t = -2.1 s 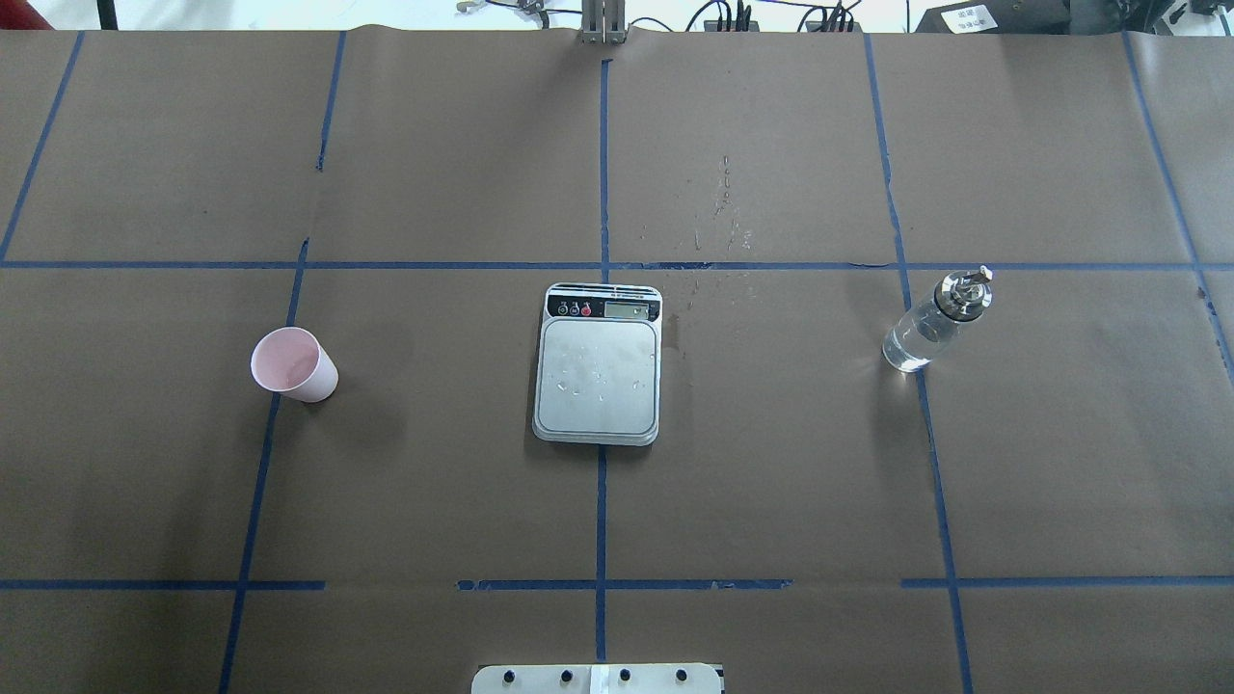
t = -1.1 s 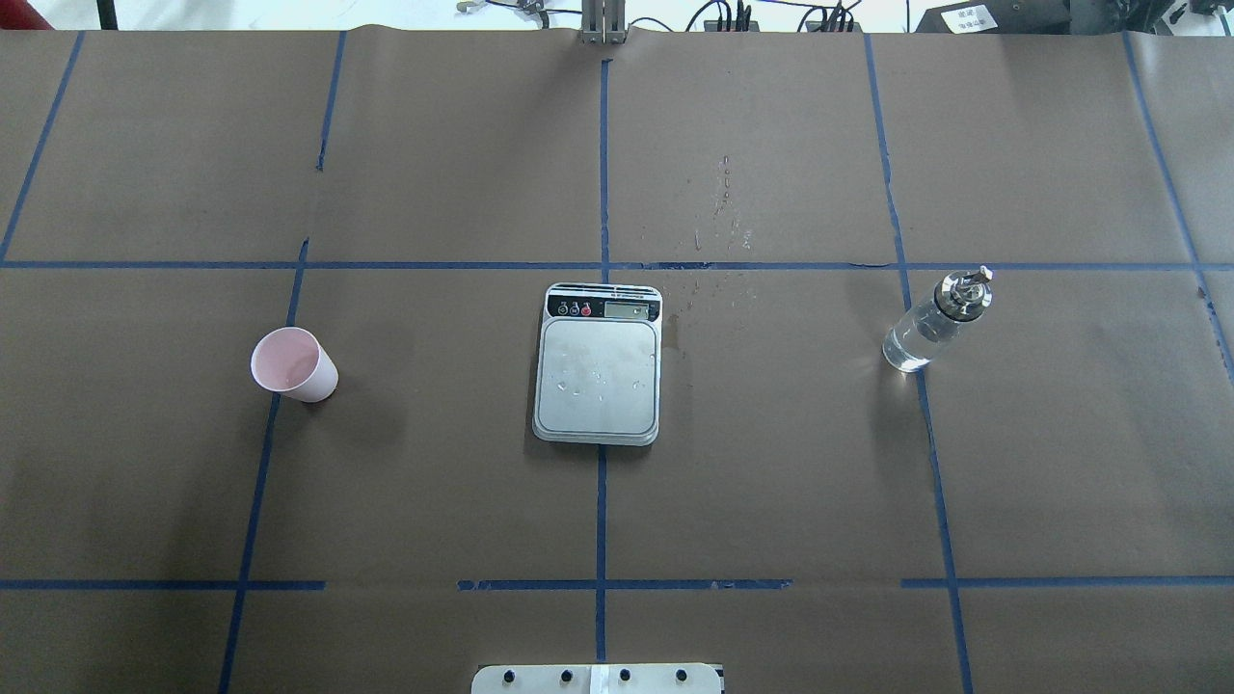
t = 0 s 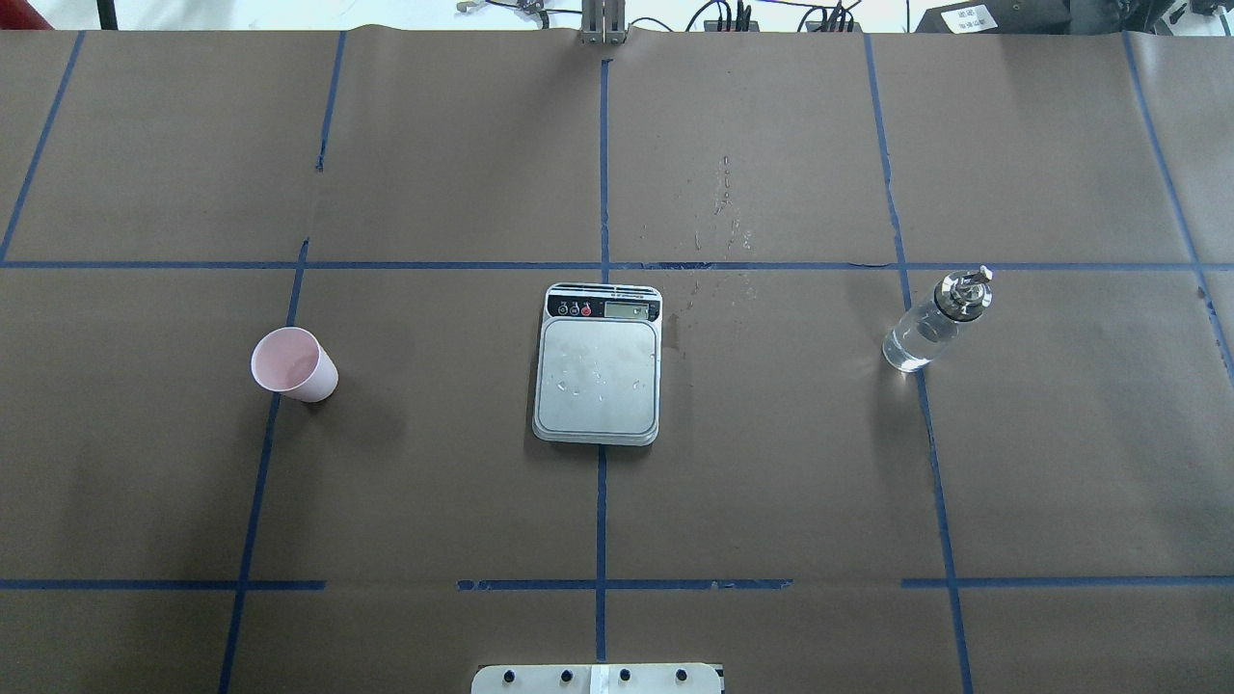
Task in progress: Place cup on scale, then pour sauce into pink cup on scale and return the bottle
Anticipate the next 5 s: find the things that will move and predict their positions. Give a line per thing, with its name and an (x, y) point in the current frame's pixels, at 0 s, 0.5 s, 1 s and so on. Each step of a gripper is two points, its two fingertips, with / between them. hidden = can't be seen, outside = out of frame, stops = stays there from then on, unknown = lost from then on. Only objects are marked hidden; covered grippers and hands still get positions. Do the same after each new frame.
pink cup: (295, 364) (295, 364) (295, 364) (295, 364) (295, 364) (296, 364) (300, 362) (304, 361) (388, 354) (485, 347) (582, 340)
robot's left gripper: outside outside outside/(12, 294) (99, 321)/(170, 314) (192, 347)/(264, 340) (208, 367)/(280, 362) (226, 371)/(286, 367) (272, 365)/(275, 365) (332, 337)/(334, 336) (486, 347)/(488, 346) (557, 349)/(559, 348)

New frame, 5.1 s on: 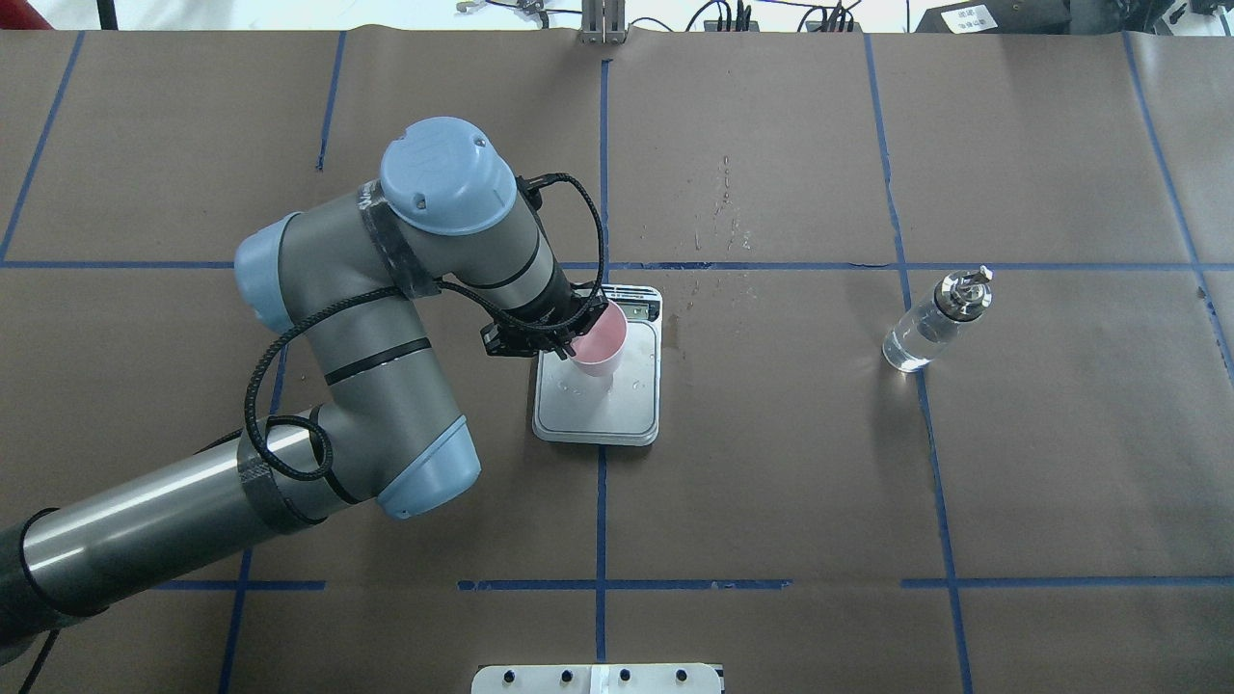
robot's left gripper: (561, 350)/(564, 349) (570, 356)/(572, 355) (567, 359)/(589, 351) (564, 355)/(604, 340) (552, 354)/(592, 339) (503, 320)/(543, 307) (418, 310)/(461, 301) (369, 308)/(414, 302) (353, 308)/(399, 301) (337, 313)/(383, 307) (331, 316)/(378, 309)
robot's right gripper: outside (1227, 324)/outside (1190, 326)/outside (1069, 349)/(1125, 343) (957, 400)/(1022, 389) (928, 395)/(999, 391) (912, 375)/(987, 373) (907, 377)/(984, 375) (915, 366)/(994, 366) (915, 358)/(993, 359) (904, 359)/(982, 359)

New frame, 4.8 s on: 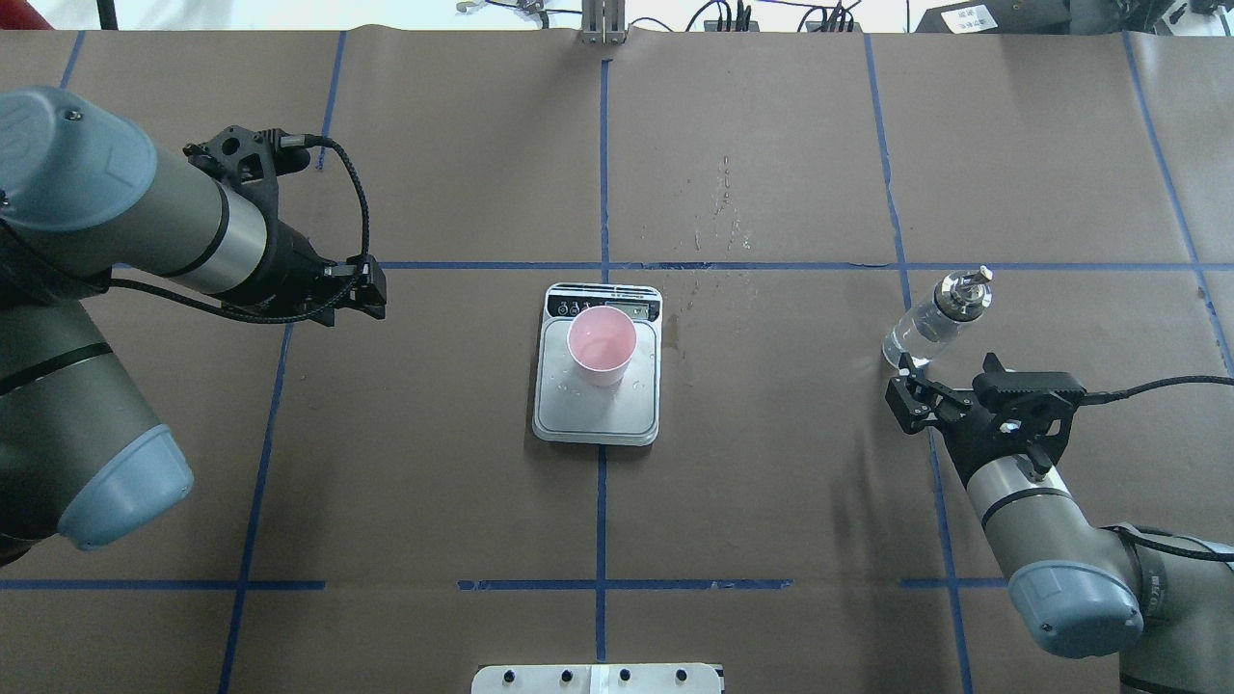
clear glass bottle with metal spout: (935, 322) (935, 322) (935, 322) (935, 322) (935, 322) (935, 322) (935, 322) (935, 322) (928, 317) (920, 311) (854, 289)
robot's right gripper: (906, 358)/(983, 359) (905, 360)/(983, 360) (909, 359)/(987, 358) (911, 349)/(989, 349) (902, 343)/(980, 343) (907, 337)/(984, 337) (901, 329)/(978, 328) (899, 323)/(975, 323) (891, 322)/(959, 320) (882, 309)/(933, 305) (857, 284)/(910, 275)

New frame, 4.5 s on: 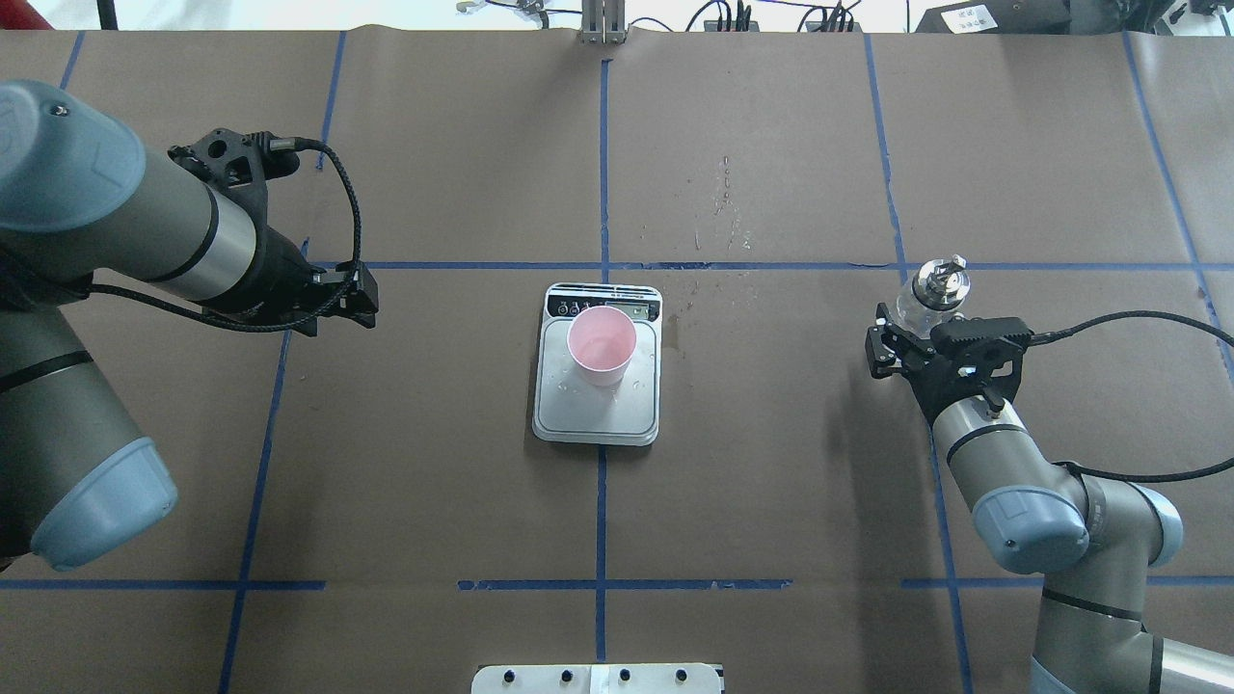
clear glass bottle with metal spout: (920, 310) (850, 288) (779, 265) (750, 262) (758, 277) (757, 278) (748, 270) (741, 260) (743, 258) (746, 261) (750, 277)
robot's left gripper: (315, 325)/(369, 317) (312, 324)/(367, 316) (256, 333)/(312, 330) (169, 314)/(227, 318) (150, 316)/(208, 320) (121, 302)/(180, 312) stops
robot's right gripper: (882, 307)/(932, 303) (853, 282)/(906, 273) (767, 255)/(823, 241) (734, 277)/(784, 253) (761, 287)/(790, 253) (765, 279)/(777, 242) (762, 269)/(761, 231) (758, 255)/(749, 219) (760, 253)/(750, 217) (763, 252)/(755, 216) (758, 274)/(774, 240)

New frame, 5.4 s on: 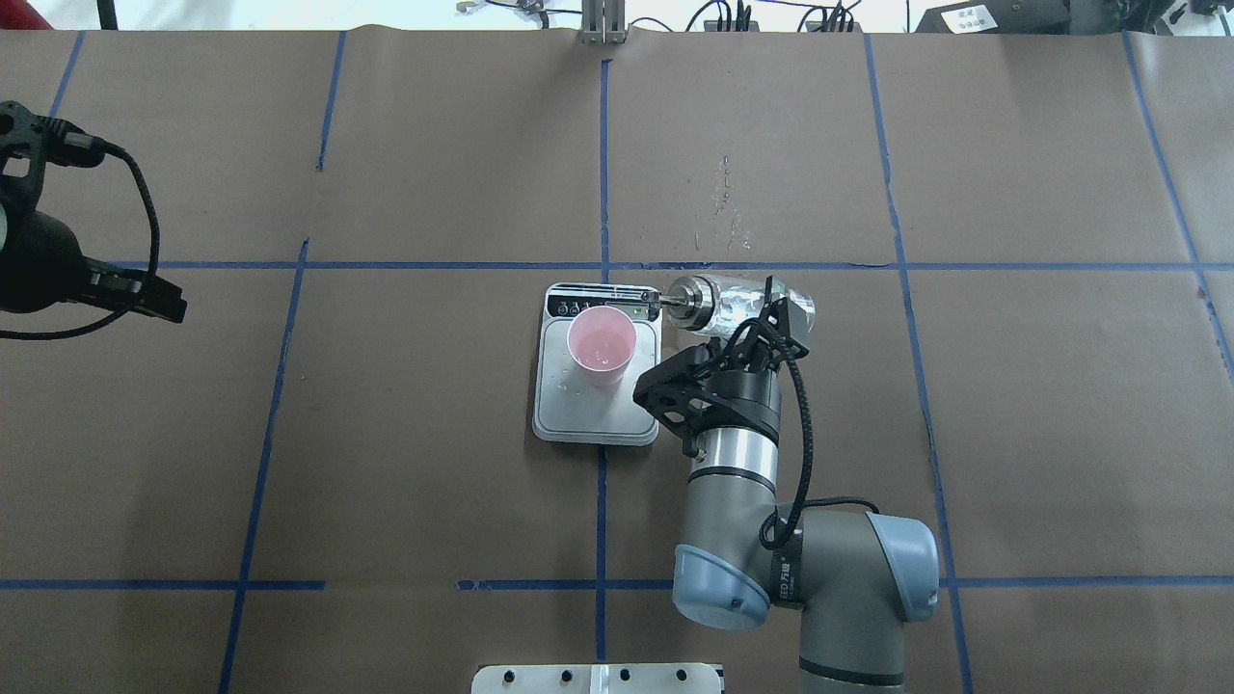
clear glass bottle with metal spout: (738, 308) (752, 326) (849, 323) (910, 332) (938, 342) (936, 348) (932, 352) (928, 356) stops
robot's right gripper: (732, 305)/(773, 281) (727, 323)/(782, 316) (812, 313)/(867, 313) (888, 325)/(941, 329) (899, 333)/(951, 337) (897, 340)/(949, 345) (894, 344)/(945, 348) (891, 346)/(942, 350) (883, 351)/(944, 356) (876, 363)/(950, 368) (892, 400)/(964, 402)

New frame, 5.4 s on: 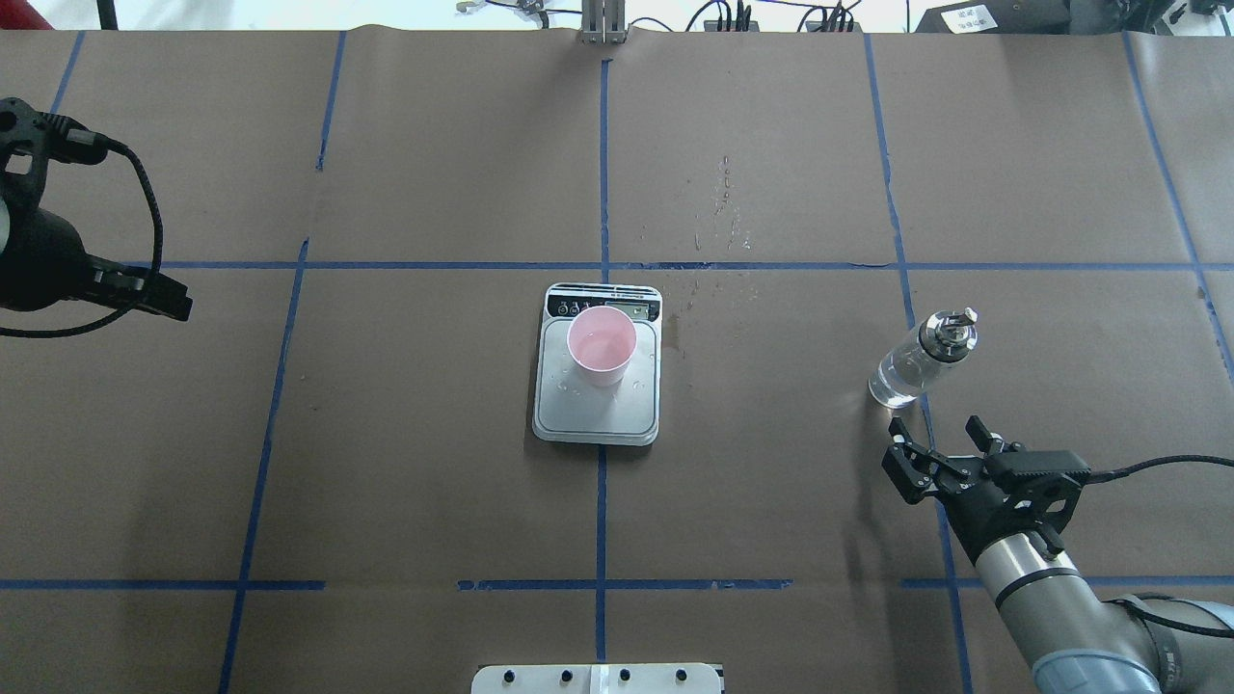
robot's left gripper: (118, 297)/(184, 309) (117, 298)/(182, 310) (110, 300)/(175, 315) (52, 269)/(114, 290) outside/(16, 260) outside outside outside outside outside outside
robot's right gripper: (897, 421)/(968, 420) (961, 433)/(1033, 430) (999, 426)/(1072, 424) (1039, 388)/(1115, 386) (1107, 348)/(1186, 341) outside outside outside outside outside outside

